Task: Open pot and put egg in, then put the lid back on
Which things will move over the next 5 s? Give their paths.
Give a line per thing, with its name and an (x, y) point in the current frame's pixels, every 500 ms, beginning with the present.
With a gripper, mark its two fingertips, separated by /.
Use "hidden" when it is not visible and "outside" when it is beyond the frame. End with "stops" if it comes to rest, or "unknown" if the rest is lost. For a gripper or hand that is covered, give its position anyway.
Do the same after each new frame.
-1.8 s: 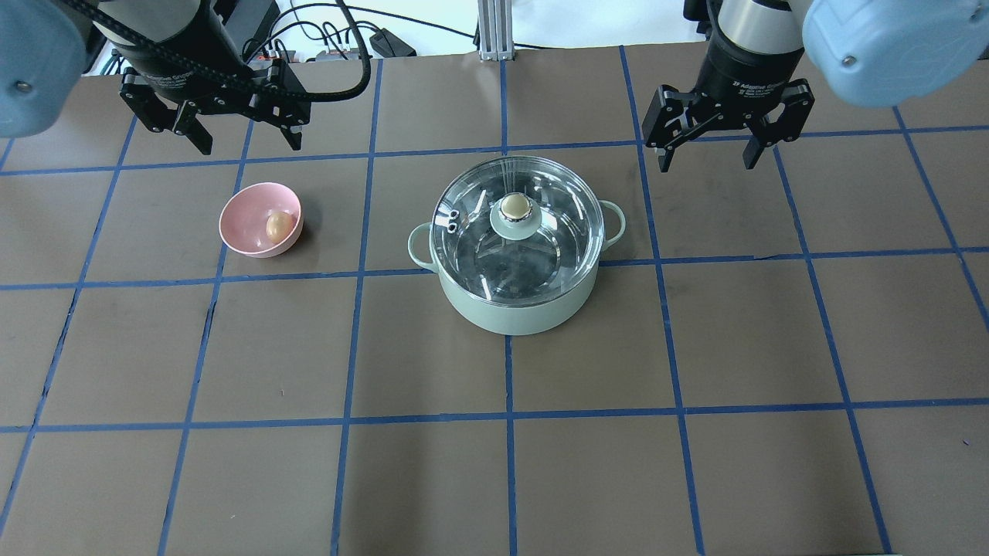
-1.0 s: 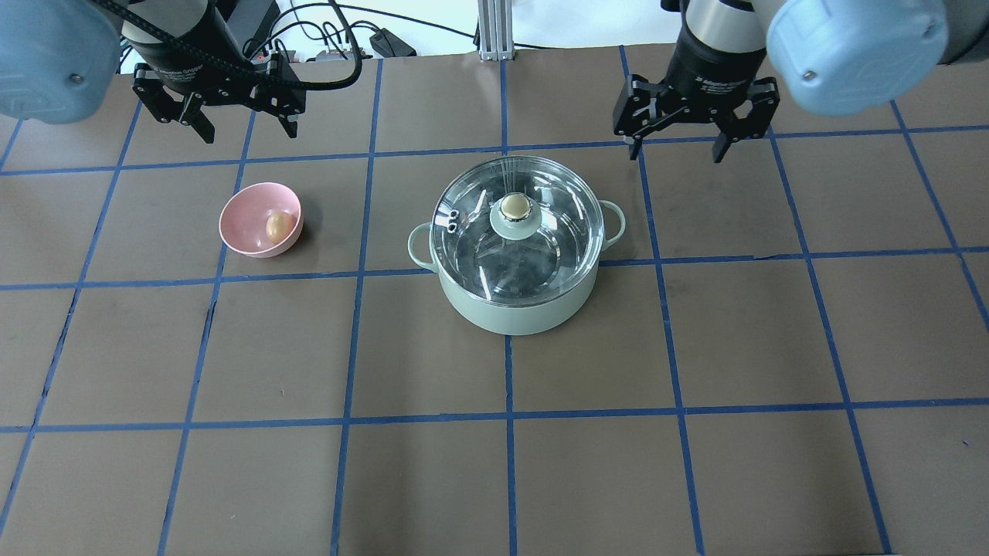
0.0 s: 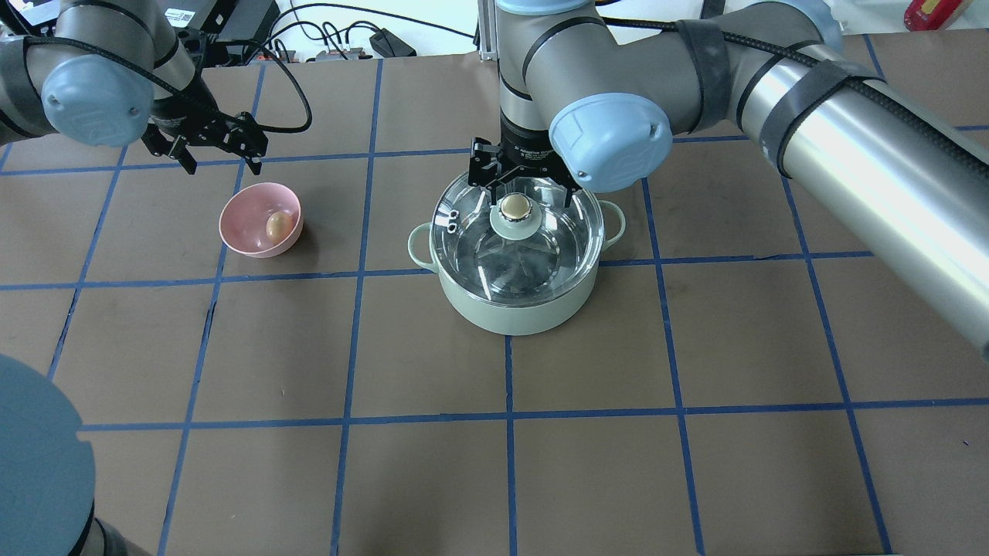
glass pot lid: (518, 229) (518, 229) (518, 229) (522, 223) (531, 212) (540, 201) (610, 177) (700, 148) (748, 148) (756, 151) (756, 153)
brown egg: (278, 226) (278, 226) (278, 226) (277, 227) (276, 229) (274, 231) (271, 232) (267, 232) (264, 226) (263, 179) (359, 182)
robot's left gripper: (196, 169)/(255, 169) (212, 201)/(265, 198) (221, 215)/(272, 209) (230, 228)/(281, 219) (240, 242)/(288, 233) (243, 240)/(291, 231) (250, 238)/(295, 229) (263, 238)/(288, 233) (259, 230)/(283, 225) (256, 185)/(285, 181) (362, 150)/(394, 146)
robot's right gripper: (499, 203)/(565, 206) (494, 204)/(558, 209) (486, 210)/(549, 214) (494, 219)/(542, 221) (500, 217)/(535, 219) (511, 190)/(548, 191) (610, 148)/(648, 146) (680, 137)/(718, 129) (732, 136)/(769, 128) (740, 138)/(777, 131) (740, 140)/(777, 132)

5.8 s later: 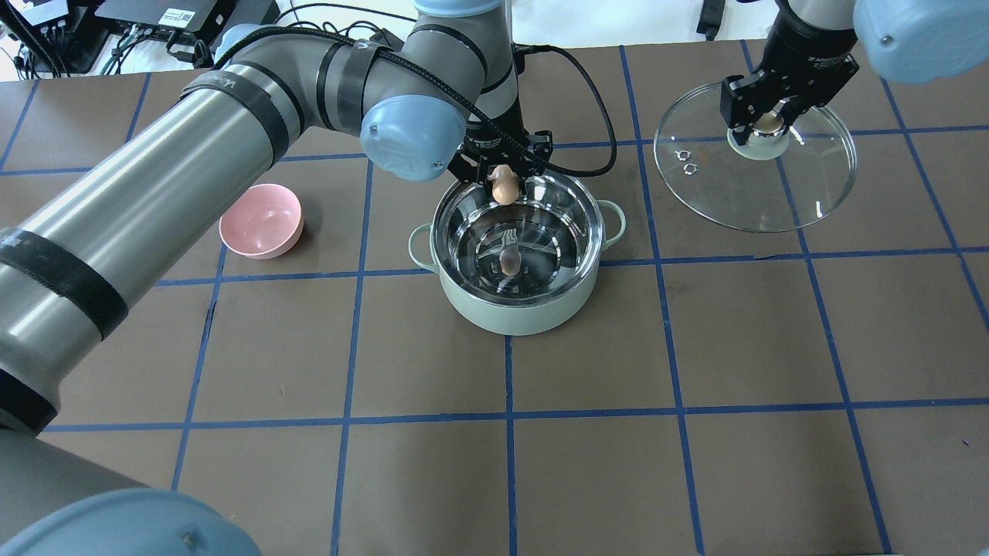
glass pot lid: (756, 156) (754, 156) (753, 156) (753, 157) (753, 158) (753, 158) (753, 158) (753, 158) (744, 157) (712, 156) (619, 177)
brown egg: (504, 187) (508, 207) (512, 226) (516, 239) (518, 245) (519, 249) (520, 251) (528, 250) (548, 248) (566, 247) (567, 247)
robot's left gripper: (491, 191)/(521, 188) (491, 221)/(519, 218) (498, 235)/(526, 233) (503, 244)/(532, 242) (505, 254)/(533, 252) (503, 262)/(531, 260) (506, 256)/(534, 254) (494, 253)/(545, 249) (484, 225)/(544, 221) (424, 179)/(490, 172) (292, 144)/(363, 138)
robot's right gripper: (740, 144)/(777, 136) (738, 144)/(774, 136) (737, 144)/(774, 136) (737, 145)/(774, 137) (738, 146)/(774, 138) (739, 146)/(774, 136) (738, 147)/(773, 137) (738, 148)/(773, 138) (739, 145)/(774, 135) (696, 144)/(733, 134) (595, 158)/(633, 150)

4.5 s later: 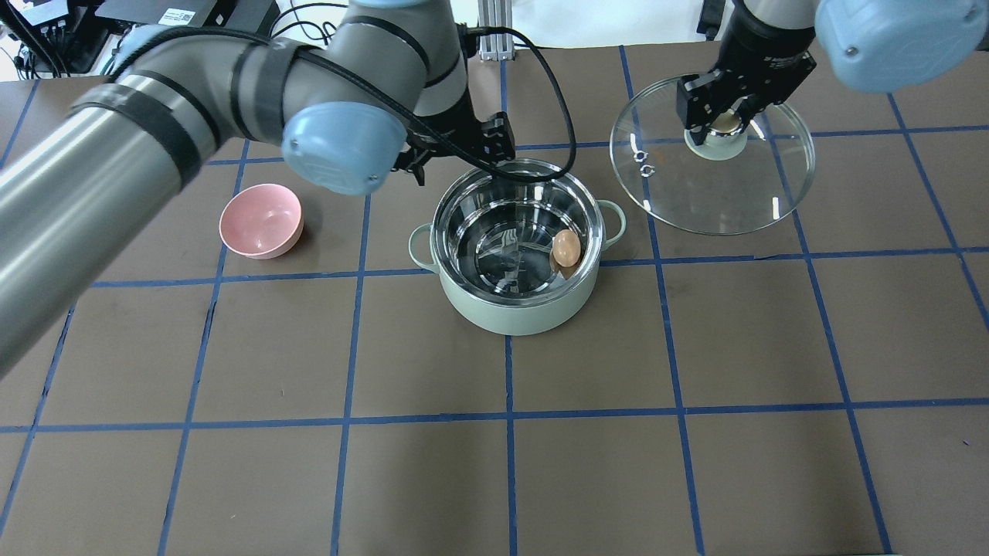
glass pot lid: (712, 156) (619, 177) (531, 203) (505, 222) (506, 231) (510, 230) (516, 227) stops
robot's left gripper: (424, 179)/(490, 172) (292, 144)/(363, 138) (212, 143)/(288, 139) (212, 148)/(292, 144) (221, 150)/(301, 146) stops
robot's right gripper: (696, 144)/(733, 134) (595, 158)/(633, 150) (502, 186)/(539, 181) (483, 210)/(518, 206) (488, 223)/(522, 219) (493, 220)/(527, 215) stops

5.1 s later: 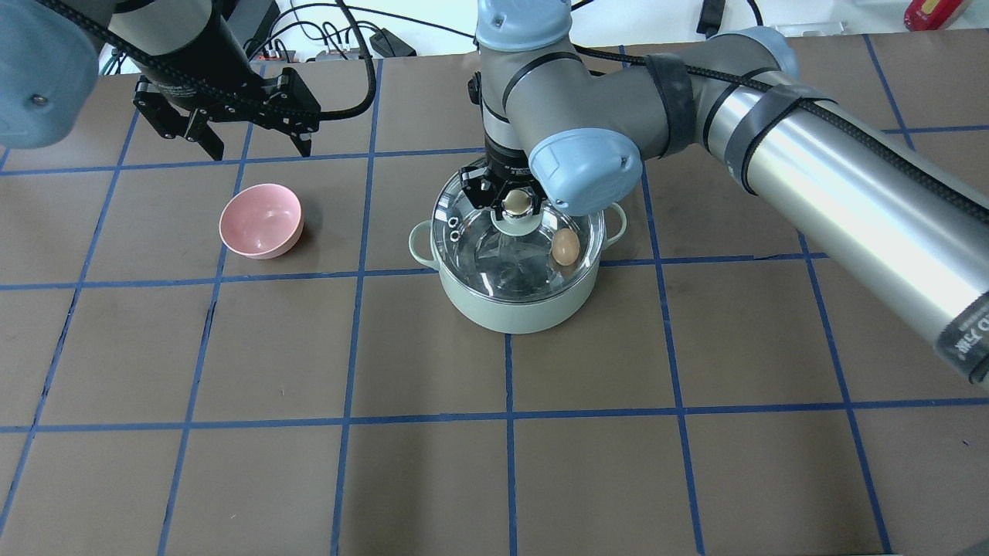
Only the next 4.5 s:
robot's right gripper: (502, 219)/(535, 214) (503, 219)/(536, 214) (501, 219)/(537, 214) (487, 215)/(550, 206) (487, 214)/(550, 206) (487, 214)/(550, 206) (522, 184)/(588, 182) (608, 143)/(680, 151) (705, 131)/(787, 133) (740, 132)/(824, 135)

